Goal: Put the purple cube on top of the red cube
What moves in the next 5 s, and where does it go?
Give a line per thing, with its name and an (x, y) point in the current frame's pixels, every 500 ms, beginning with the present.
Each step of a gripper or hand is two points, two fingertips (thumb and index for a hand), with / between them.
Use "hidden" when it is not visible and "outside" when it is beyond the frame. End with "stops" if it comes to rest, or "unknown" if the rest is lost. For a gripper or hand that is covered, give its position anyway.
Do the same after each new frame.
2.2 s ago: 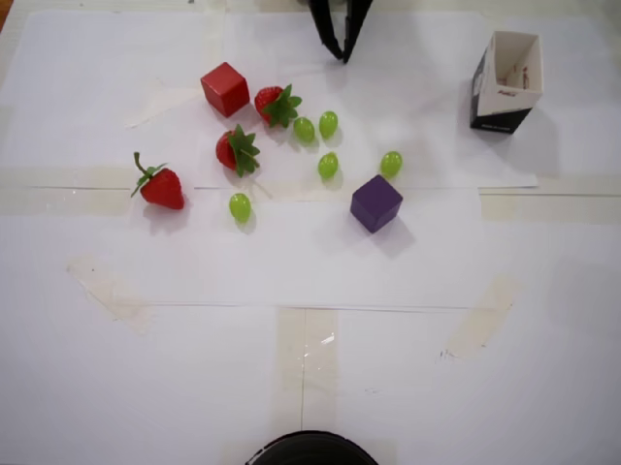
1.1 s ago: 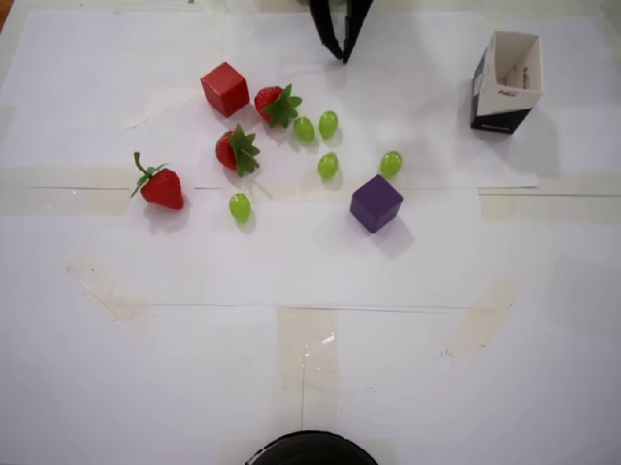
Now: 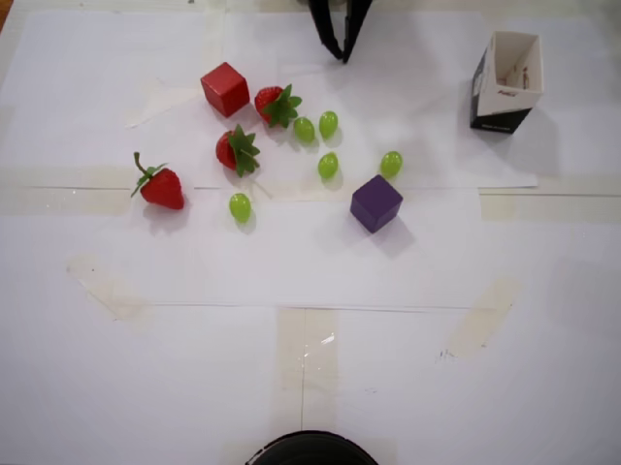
black robot gripper: (340, 57)/(345, 62) (335, 41)/(341, 46) (332, 33)/(339, 38) outside (387, 80)/(395, 82) (397, 105)/(406, 107) (387, 181)/(397, 178) (370, 197)/(401, 172) (352, 212)/(404, 166) (348, 228)/(401, 178) (350, 228)/(395, 184)

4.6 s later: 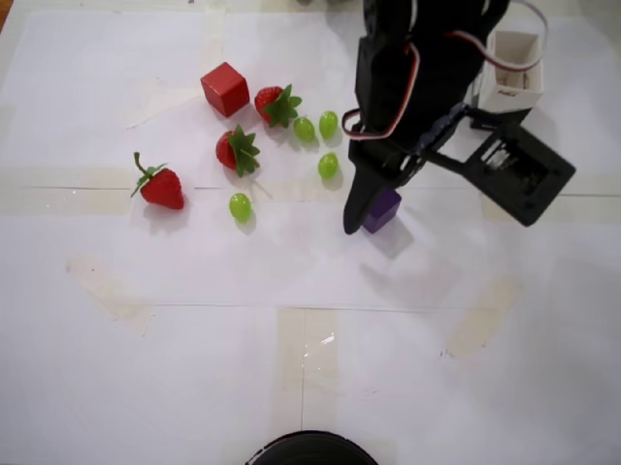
purple cube: (376, 203) (376, 203) (378, 202) (377, 180) (327, 95) (268, 46) (223, 55) (221, 68) (220, 70) stops
black robot gripper: (349, 232)/(400, 182) (351, 227)/(394, 185) (354, 221)/(392, 186) (352, 197)/(392, 164) (298, 114)/(347, 81) (240, 61)/(291, 39) (200, 63)/(247, 55) (198, 74)/(244, 64) (193, 79)/(243, 66) (172, 81)/(241, 65) (162, 72)/(245, 58)

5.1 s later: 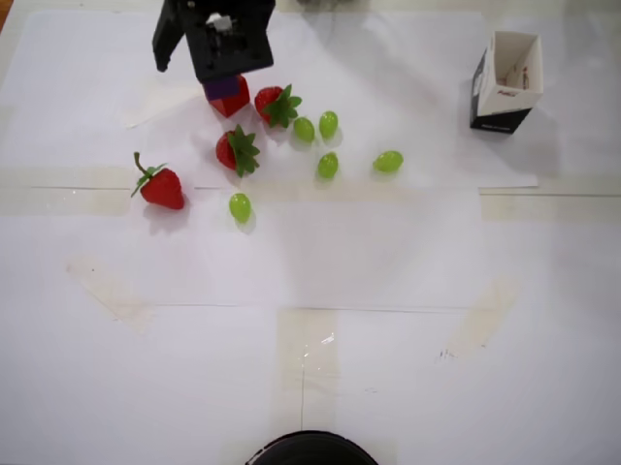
red cube: (225, 89) (225, 89) (225, 89) (259, 104) (301, 122) (338, 180) (352, 214) stops
black robot gripper: (161, 70)/(246, 56) outside outside outside outside outside outside outside (244, 2)/(247, 6) (224, 4)/(230, 9) (211, 11)/(225, 11)
human hand on the left: outside outside (191, 14)/(177, 35) (241, 46)/(225, 64) (302, 86)/(285, 101) (204, 48)/(195, 63) outside outside outside outside outside

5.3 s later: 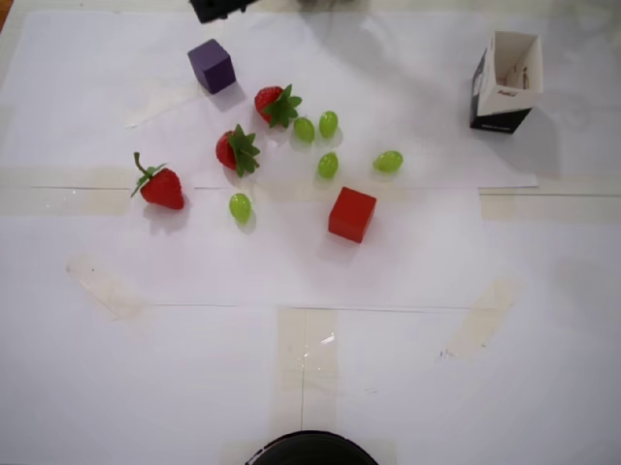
purple cube: (212, 66) (212, 66) (212, 66) (212, 66) (212, 66) (212, 66) (212, 65) (212, 63) (221, 65) (263, 85) (304, 105)
black robot gripper: (224, 17)/(244, 11) (204, 37)/(241, 19) (184, 56)/(238, 28) (168, 73)/(236, 37) (172, 80)/(238, 45) (180, 87)/(237, 53) (196, 85)/(232, 58) (198, 84)/(232, 59) (208, 88)/(242, 64) (246, 109)/(285, 86) (284, 130)/(329, 108)
human hand on the right: outside outside outside (608, 0)/(581, 9) (600, 1)/(568, 29) (594, 5)/(565, 37) (591, 10)/(570, 34) outside outside outside outside

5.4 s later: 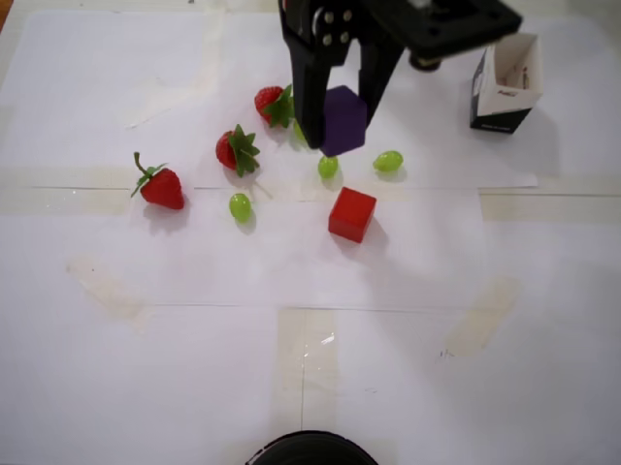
purple cube: (338, 121) (350, 133) (366, 161) (360, 177) (354, 192) (351, 203) stops
black robot gripper: (314, 147)/(364, 126) (329, 158)/(376, 135) (344, 185)/(392, 157) (340, 201)/(385, 172) (335, 216)/(379, 187) (322, 229)/(376, 197) (290, 233)/(378, 189) (300, 176)/(396, 142) (310, 57)/(359, 43) outside outside

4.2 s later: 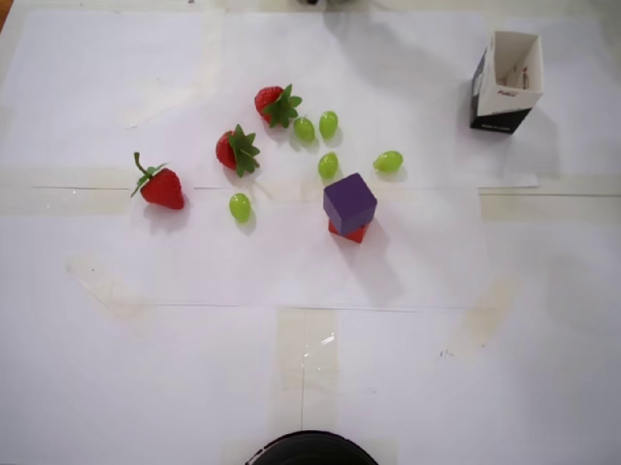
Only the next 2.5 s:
black robot gripper: (311, 3)/(327, 0) outside outside (332, 34)/(339, 39) (333, 44)/(339, 49) (334, 54)/(340, 60)

